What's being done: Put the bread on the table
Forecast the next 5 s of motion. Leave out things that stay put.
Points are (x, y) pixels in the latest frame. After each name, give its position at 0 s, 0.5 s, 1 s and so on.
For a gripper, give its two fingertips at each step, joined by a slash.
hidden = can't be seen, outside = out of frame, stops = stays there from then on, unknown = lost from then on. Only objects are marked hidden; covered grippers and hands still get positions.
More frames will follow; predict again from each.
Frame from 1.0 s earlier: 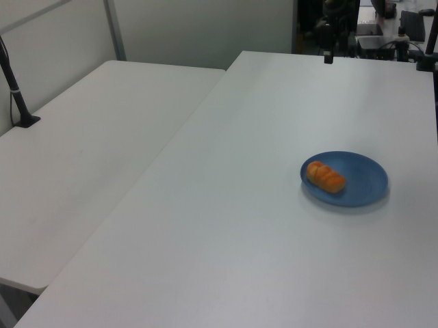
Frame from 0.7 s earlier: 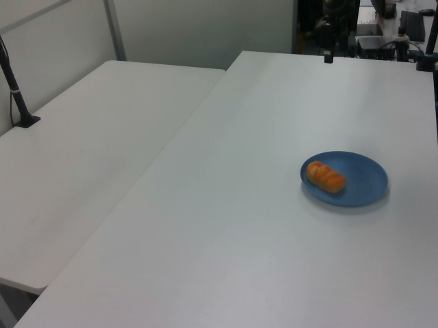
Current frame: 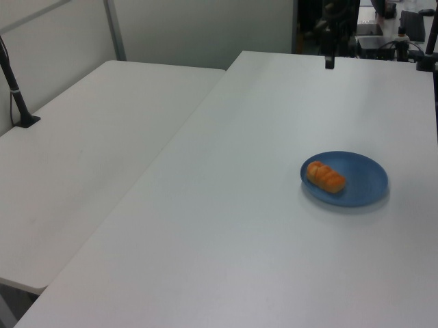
bread roll: (326, 177) (326, 177) (326, 177) (326, 177) (325, 177) (323, 159) (318, 114) (300, 91) (277, 111) (258, 143) (255, 160)
gripper: (342, 57)/(329, 69) (346, 94)/(338, 110) (341, 143)/(330, 162) (329, 168)/(315, 187) (323, 181)/(319, 187) (321, 165)/(318, 169) (315, 118)/(313, 121) (299, 92)/(295, 94) (275, 113)/(268, 117) (259, 145)/(252, 150) (253, 161)/(246, 167)

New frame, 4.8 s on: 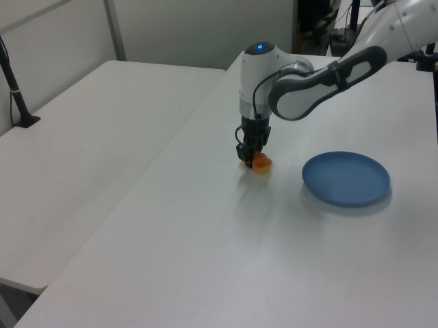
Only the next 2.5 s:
gripper: (255, 160)/(249, 166) (256, 156)/(242, 170) (254, 145)/(237, 160) (272, 112)/(255, 128) (300, 91)/(283, 107) (325, 91)/(310, 108)

